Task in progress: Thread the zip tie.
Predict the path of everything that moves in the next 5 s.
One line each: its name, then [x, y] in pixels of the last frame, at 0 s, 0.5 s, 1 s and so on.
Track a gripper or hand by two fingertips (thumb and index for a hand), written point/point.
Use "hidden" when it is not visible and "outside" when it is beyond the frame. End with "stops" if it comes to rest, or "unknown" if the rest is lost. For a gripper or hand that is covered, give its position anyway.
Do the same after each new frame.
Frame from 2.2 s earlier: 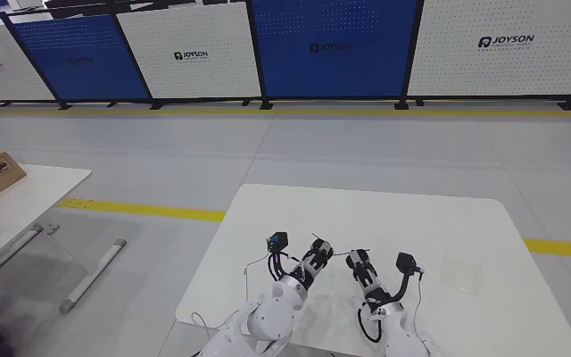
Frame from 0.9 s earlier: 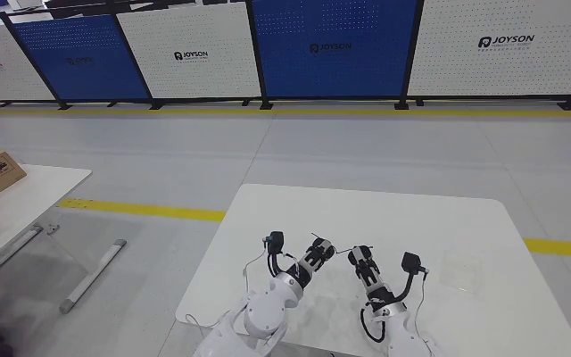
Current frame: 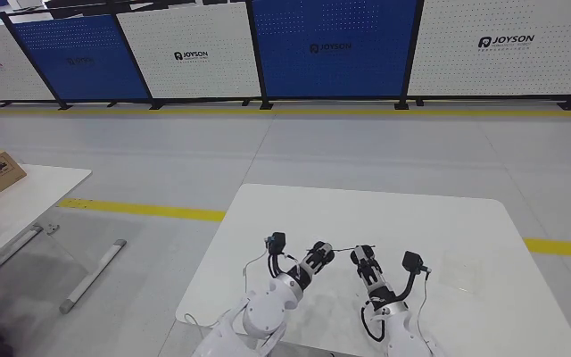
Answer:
black zip tie: [357, 248] [357, 247] [354, 247] [355, 248] [352, 250] [354, 249] [356, 247] [354, 247] [352, 244] [350, 241] [349, 239]
robot's right gripper: [356, 246]/[356, 246] [356, 245]/[356, 245] [353, 245]/[354, 245] [354, 246]/[354, 246] [349, 249]/[349, 249] [351, 249]/[352, 249] [354, 245]/[354, 245] [352, 246]/[353, 246] [351, 247]/[352, 247] [349, 243]/[359, 254] [354, 245]/[367, 258]

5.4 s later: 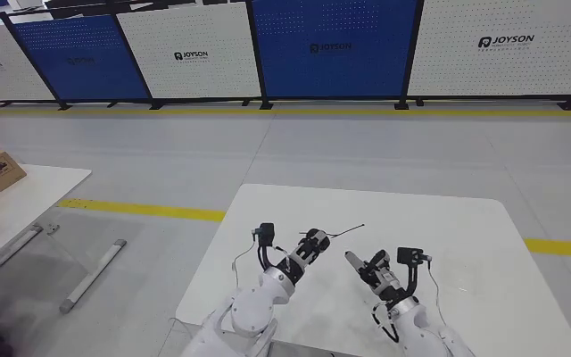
black zip tie: [317, 234] [322, 236] [325, 237] [328, 239] [328, 242] [329, 242] [330, 241] [330, 240] [330, 239] [329, 238] [316, 233]
black zip tie: [347, 231] [352, 234] [356, 235] [359, 237] [361, 239] [361, 241] [355, 244] [349, 246] [344, 249] [338, 249] [323, 245]
robot's left gripper: [324, 230]/[324, 230] [329, 233]/[329, 233] [333, 234]/[333, 234] [335, 236]/[335, 236] [336, 239]/[336, 239] [337, 239]/[337, 239] [337, 239]/[337, 239] [339, 238]/[339, 237] [340, 236]/[340, 236] [339, 234]/[339, 234] [323, 228]/[323, 228]
robot's right gripper: [346, 253]/[375, 254] [339, 256]/[378, 249] [339, 256]/[377, 247] [338, 248]/[359, 242] [336, 248]/[351, 243] [337, 246]/[350, 241] [343, 244]/[344, 243] [341, 245]/[342, 245] [341, 246]/[341, 246] [341, 246]/[341, 246] [377, 244]/[404, 237]

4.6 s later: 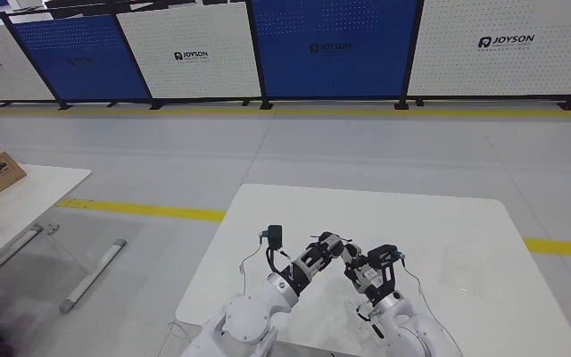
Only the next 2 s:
black zip tie: [328, 237] [313, 232] [304, 229] [304, 232] [303, 237]
black zip tie: [336, 249] [320, 243] [310, 240] [309, 243] [309, 248]
robot's left gripper: [338, 234]/[338, 234] [320, 228]/[320, 228] [310, 226]/[310, 226] [308, 232]/[308, 232] unknown
robot's right gripper: [341, 246]/[342, 246] [396, 246]/[427, 241] [438, 256]/[472, 257] [438, 256]/[472, 257] unknown

